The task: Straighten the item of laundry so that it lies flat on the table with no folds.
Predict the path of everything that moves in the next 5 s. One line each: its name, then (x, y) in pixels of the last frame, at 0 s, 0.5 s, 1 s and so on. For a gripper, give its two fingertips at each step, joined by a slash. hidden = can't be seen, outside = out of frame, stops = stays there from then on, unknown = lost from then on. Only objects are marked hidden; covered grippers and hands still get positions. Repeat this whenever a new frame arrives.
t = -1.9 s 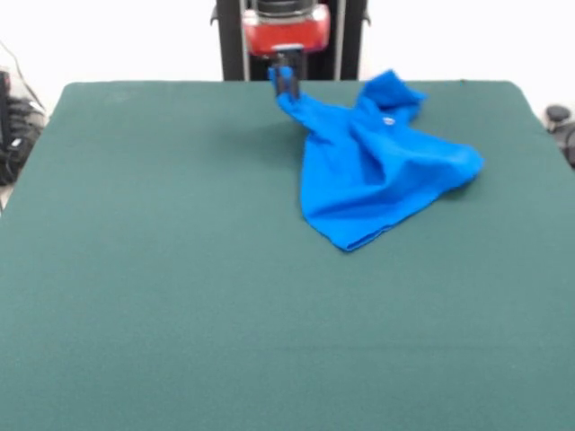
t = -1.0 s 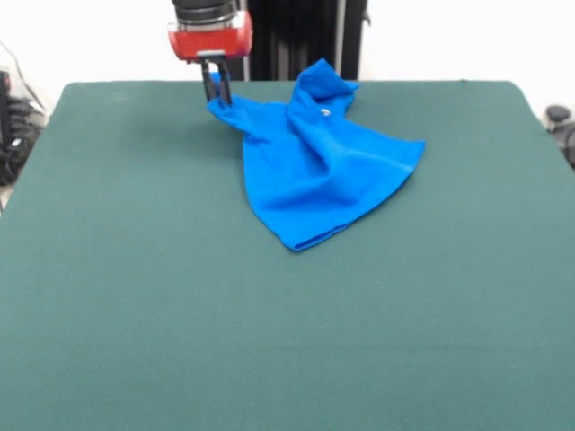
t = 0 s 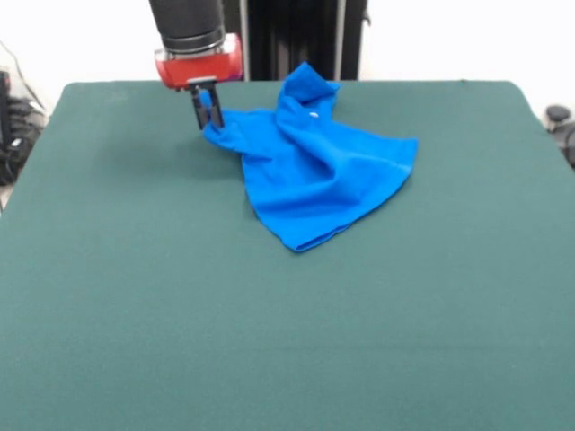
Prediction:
blue polo shirt: (313, 163) (304, 169) (298, 174) (296, 174) (265, 176) (241, 180) (235, 179) (230, 178) stops
gripper: (221, 134)/(221, 134) (211, 156)/(210, 156) (213, 188)/(213, 188) (209, 193)/(208, 193) (165, 142)/(165, 142) (142, 120)/(142, 120) (150, 116)/(150, 116) (145, 114)/(144, 114) (155, 119)/(155, 119) (158, 127)/(158, 127) (155, 139)/(155, 139)

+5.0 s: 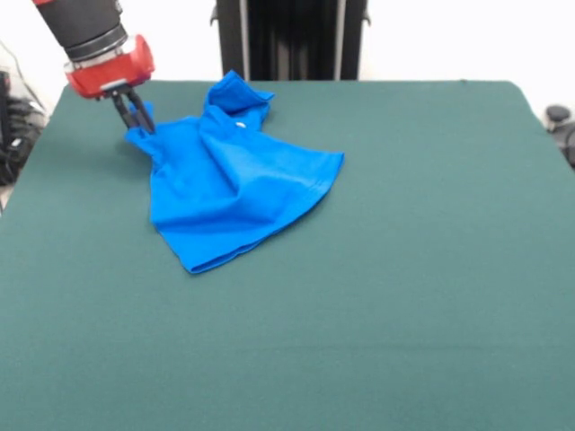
blue polo shirt: (229, 178) (229, 178) (225, 177) (208, 174) (197, 171) (193, 172) stops
gripper: (155, 139)/(155, 139) (155, 145)/(155, 145) (141, 136)/(141, 136) (116, 107)/(116, 107) (121, 89)/(115, 90) (134, 86)/(103, 93) (132, 88)/(100, 95) (142, 86)/(110, 93) (206, 89)/(173, 98) (273, 103)/(243, 112) (309, 96)/(283, 105)

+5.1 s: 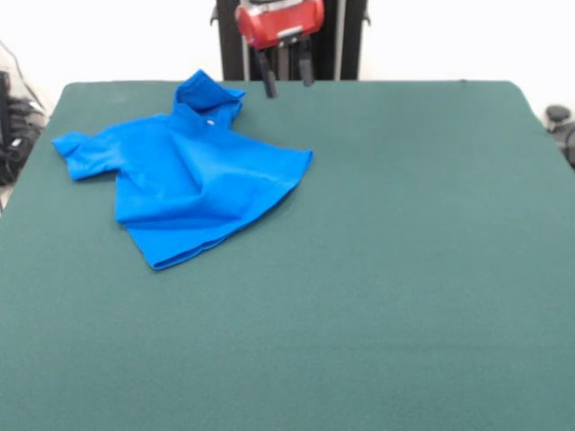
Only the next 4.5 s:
gripper: (315, 86)/(288, 95) (326, 35)/(300, 42) (320, 33)/(294, 38) (315, 43)/(289, 47) (293, 36)/(267, 39) (263, 21)/(237, 20) (260, 26)/(235, 25) (276, 41)/(252, 40) (294, 48)/(272, 47) (302, 49)/(280, 49)

